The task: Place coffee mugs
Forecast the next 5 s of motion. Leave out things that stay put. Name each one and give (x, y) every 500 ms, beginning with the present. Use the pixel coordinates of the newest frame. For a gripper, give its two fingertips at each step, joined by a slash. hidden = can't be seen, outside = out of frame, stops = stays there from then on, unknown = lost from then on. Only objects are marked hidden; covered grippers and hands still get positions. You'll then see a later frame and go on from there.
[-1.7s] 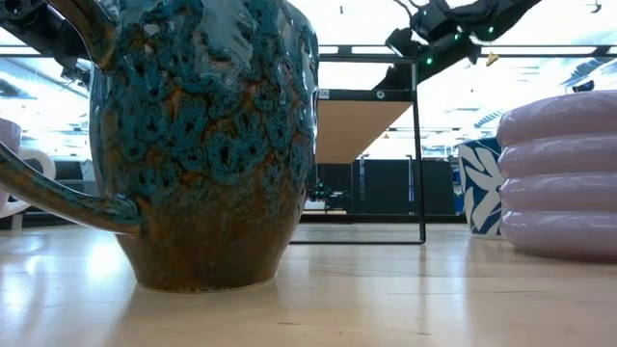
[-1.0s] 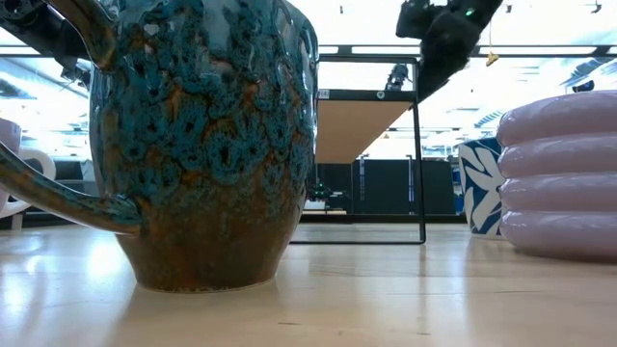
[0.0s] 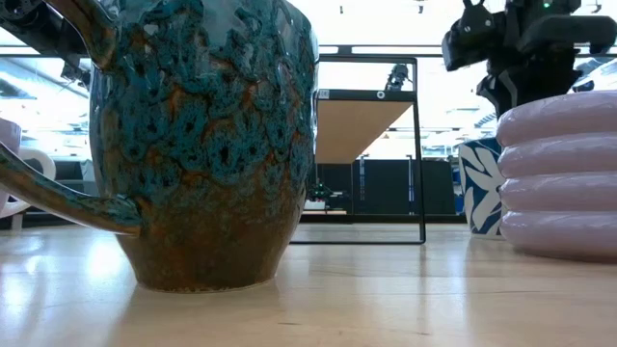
blue and white floral mug: (497, 188) (484, 173) (452, 144) (390, 95) (344, 92) (337, 100) (333, 102) stops
robot's left gripper: (241, 67)/(242, 64) (241, 68)/(242, 64) (241, 71)/(241, 67) (240, 73)/(241, 69) (240, 77)/(240, 73) (240, 77)/(240, 72) (240, 77)/(240, 72) (240, 77)/(240, 72) (236, 90)/(237, 86) (239, 45)/(233, 40) (159, 72)/(149, 58)
robot's right gripper: (520, 149)/(510, 151) (517, 163)/(516, 163) (446, 113)/(445, 113) (388, 84)/(388, 84) (346, 88)/(346, 88) (342, 95)/(341, 95) (338, 94)/(336, 94) (332, 86)/(330, 85) (353, 43)/(351, 46) (395, 56)/(393, 59) (400, 73)/(400, 71)

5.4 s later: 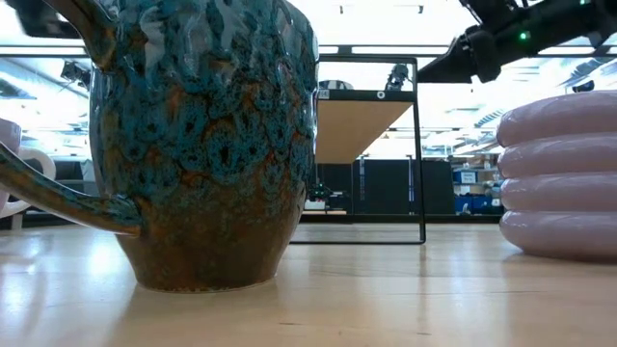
lavender mug with white handle: (5, 170) (5, 170) (5, 170) (4, 170) (1, 170) (45, 127) (101, 73) hidden hidden hidden hidden
robot's left gripper: (39, 23)/outside outside outside outside outside outside (117, 69)/(116, 67) (222, 41)/(223, 40) (275, 53)/(276, 51) (289, 71)/(291, 70) (295, 80)/(299, 76)
robot's right gripper: (412, 78)/(413, 76) (409, 61)/(410, 60) (409, 65)/(410, 65) stops

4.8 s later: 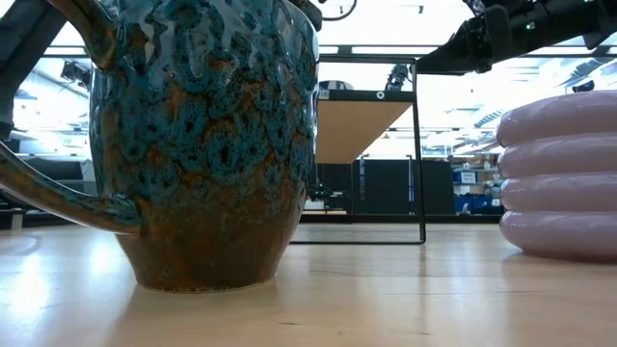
robot's left gripper: (293, 77)/(295, 76) (300, 82)/(310, 74) (294, 80)/(298, 74) (294, 78)/(296, 75) (296, 73)/(296, 72) (296, 60)/(295, 60) (293, 5)/outside (267, 5)/outside (249, 47)/(248, 45) (235, 40)/(235, 39) (227, 32)/(229, 31)
robot's right gripper: (412, 67)/(410, 70) (412, 67)/(410, 70) (412, 69)/(410, 71) (412, 67)/(410, 70) (412, 67)/(410, 70) (412, 67)/(410, 70) (415, 69)/(412, 72) (420, 67)/(416, 69) (458, 77)/(447, 84) (554, 43)/(520, 61) outside/(613, 87)

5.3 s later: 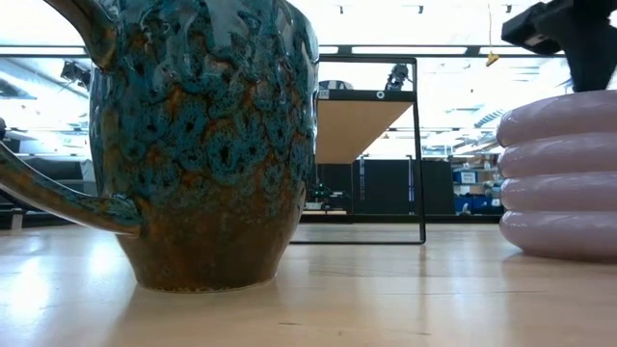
pink ribbed mug: (586, 175) (554, 151) (522, 127) (452, 99) (410, 93) (368, 87) (345, 87) stops
robot's left gripper: (228, 31)/(230, 30) (228, 31)/(230, 30) (231, 28)/(232, 22) (218, 20)/(218, 11) (210, 28)/(210, 19) (206, 33)/(206, 25) (206, 34)/(206, 25) (204, 33)/(203, 25) (150, 37)/(138, 21) (149, 39)/(136, 23) (123, 24)/outside
robot's right gripper: outside/(597, 108) outside (578, 120)/(575, 121) (452, 83)/(450, 83) (377, 65)/(376, 66) (357, 80)/(356, 82) (342, 77)/(339, 81) (333, 42)/(330, 52) outside/(359, 6) outside outside/(377, 13)

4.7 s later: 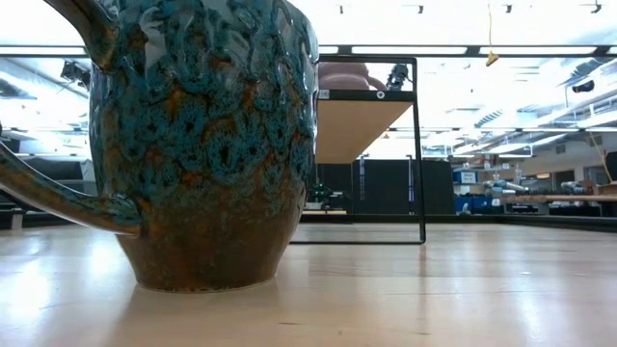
teal and brown glazed mug: (198, 135) (198, 135) (198, 135) (198, 135) (198, 135) (198, 135) (231, 84) (287, 0) (288, 1) (292, 13) (283, 31)
robot's left gripper: (139, 38)/(123, 21) (100, 6)/outside outside outside (279, 16)/outside (277, 82)/(290, 53) (255, 77)/(252, 68) outside outside outside (262, 24)/(256, 21)
robot's right gripper: outside (427, 13)/(415, 31) (495, 68)/(477, 73) (541, 30)/(519, 41) (578, 3)/(547, 20) outside/(555, 11) outside/(557, 7) outside/(558, 2) outside outside outside

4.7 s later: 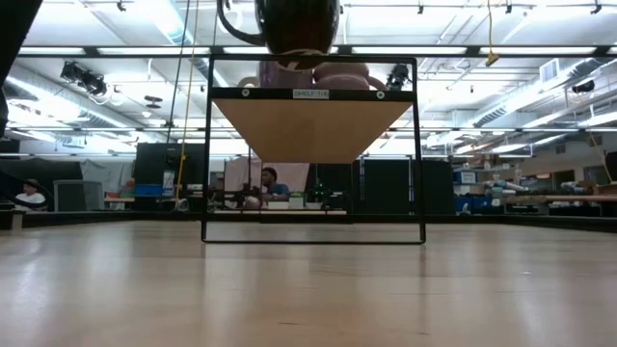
teal and brown glazed mug: (293, 20) (277, 39) (267, 50) stops
yellow mug: hidden hidden hidden hidden hidden hidden hidden hidden (34, 147) (136, 158) (209, 162)
robot's left gripper: outside (260, 32)/(255, 29) (261, 53)/(246, 45) (273, 35)/(253, 25) outside outside outside outside (73, 133)/(73, 131) (175, 123)/(180, 117) (203, 130)/(211, 120)

